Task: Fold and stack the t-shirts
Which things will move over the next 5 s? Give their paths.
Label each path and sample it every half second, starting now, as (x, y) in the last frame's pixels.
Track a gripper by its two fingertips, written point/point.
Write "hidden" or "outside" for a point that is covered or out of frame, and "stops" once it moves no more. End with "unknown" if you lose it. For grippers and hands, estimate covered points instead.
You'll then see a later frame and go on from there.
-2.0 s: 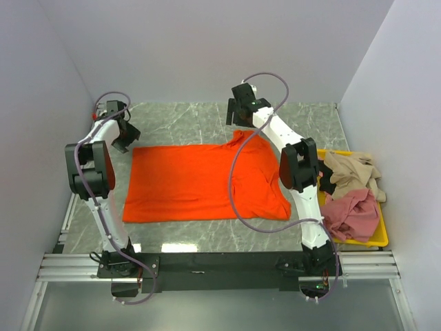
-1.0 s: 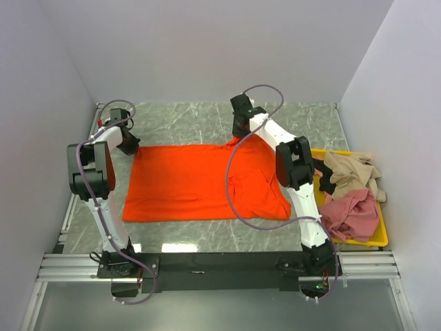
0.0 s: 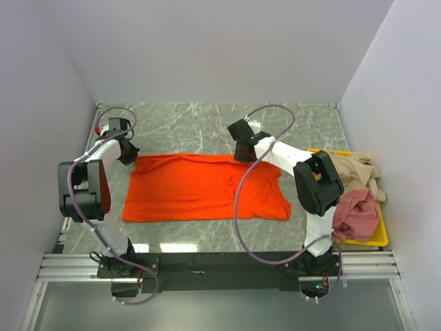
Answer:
robot's left gripper: (134, 159)/(134, 159) (133, 167)/(133, 167) (130, 174)/(130, 174) (129, 189)/(129, 189) (130, 193)/(130, 193) (130, 192)/(130, 192) (127, 178)/(127, 178) (126, 179)/(126, 179) (126, 181)/(126, 181) (125, 170)/(125, 170) (120, 183)/(122, 180)
robot's right gripper: (243, 159)/(243, 159) (248, 166)/(248, 166) (253, 184)/(253, 184) (248, 190)/(260, 193) (238, 168)/(251, 169) (255, 170)/(255, 170) (266, 174)/(266, 174) (272, 191)/(272, 191) (268, 205)/(268, 205) (261, 182)/(272, 187) (253, 182)/(265, 186)

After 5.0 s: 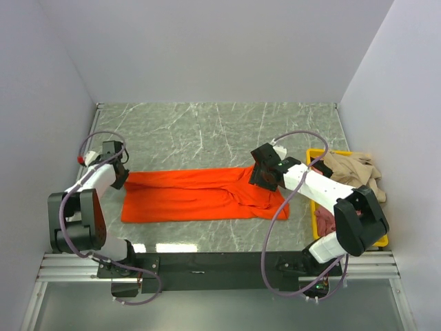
orange t-shirt: (206, 194) (205, 195) (205, 195) (203, 189) (203, 182) (203, 185) (203, 186) (205, 182) (212, 170) stops
robot's left gripper: (119, 185)/(121, 181) (116, 183)/(127, 162) (141, 184)/(154, 167) (140, 204)/(152, 184) (160, 218)/(171, 197) (153, 201)/(171, 183) (179, 215)/(201, 209) (202, 214)/(222, 211) (212, 195)/(233, 192) (166, 214)/(188, 205) (171, 227)/(181, 221)
robot's right gripper: (253, 182)/(265, 186) (250, 178)/(264, 183) (244, 183)/(261, 189) (236, 168)/(252, 173) (216, 140)/(233, 144) (219, 135)/(237, 137) (210, 166)/(229, 166) (208, 145)/(225, 148) (209, 132)/(225, 136) (214, 168)/(233, 170) (218, 220)/(238, 218)

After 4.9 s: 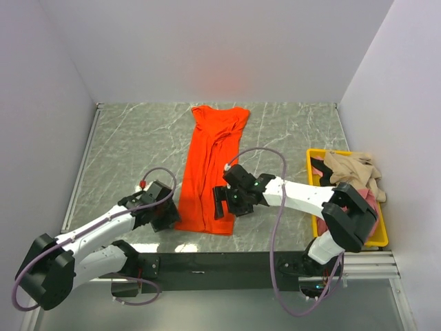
orange t-shirt: (212, 170) (212, 170) (212, 170) (213, 161) (215, 151) (215, 145) (215, 144) (215, 144) (215, 144) (217, 145) (217, 171)
robot's left gripper: (169, 227)/(181, 220) (179, 226)/(179, 226) (179, 227)/(179, 227) (183, 215)/(183, 215) (189, 165)/(189, 165) (193, 143)/(193, 143) (195, 141)/(197, 139) (180, 150)/(197, 140) (182, 177)/(191, 171) (190, 175)/(190, 175) (190, 205)/(190, 205)
robot's right gripper: (216, 217)/(235, 215) (223, 234)/(242, 231) (228, 236)/(230, 236) (227, 218)/(227, 218) (229, 175)/(229, 175) (231, 146)/(231, 146) (229, 149)/(234, 150) (223, 152)/(239, 154) (229, 181)/(242, 183) (231, 182)/(232, 182) (239, 212)/(239, 212)

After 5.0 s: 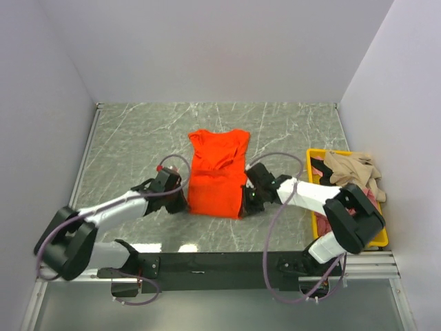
orange t-shirt: (217, 173) (217, 168) (218, 164) (220, 158) (221, 155) (221, 155) (221, 155) (222, 156) (196, 148) (160, 133) (138, 128)
robot's left gripper: (190, 208)/(190, 208) (194, 198)/(194, 198) (191, 146)/(191, 146) (199, 128)/(199, 128) (198, 126)/(213, 121) (191, 140)/(210, 137) (190, 152)/(209, 150) (201, 155)/(207, 155) (183, 149)/(183, 149) (136, 131)/(136, 131) (114, 126)/(115, 126)
robot's right gripper: (239, 215)/(239, 215) (239, 205)/(239, 205) (241, 155)/(241, 155) (246, 144)/(246, 144) (242, 134)/(256, 140) (249, 140)/(266, 146) (255, 149)/(273, 155) (259, 152)/(278, 157) (261, 153)/(280, 158) (262, 155)/(282, 159) (262, 158)/(281, 163)

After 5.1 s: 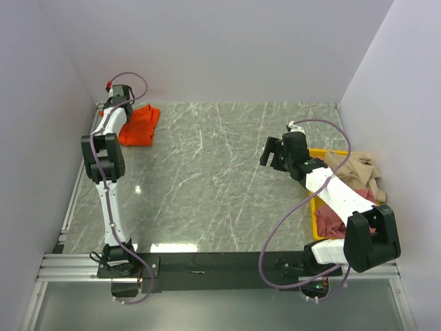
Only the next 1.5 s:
robot's left gripper: (113, 125)/(114, 125) (102, 129)/(115, 127) (96, 116)/(117, 106) (152, 153)/(173, 144)

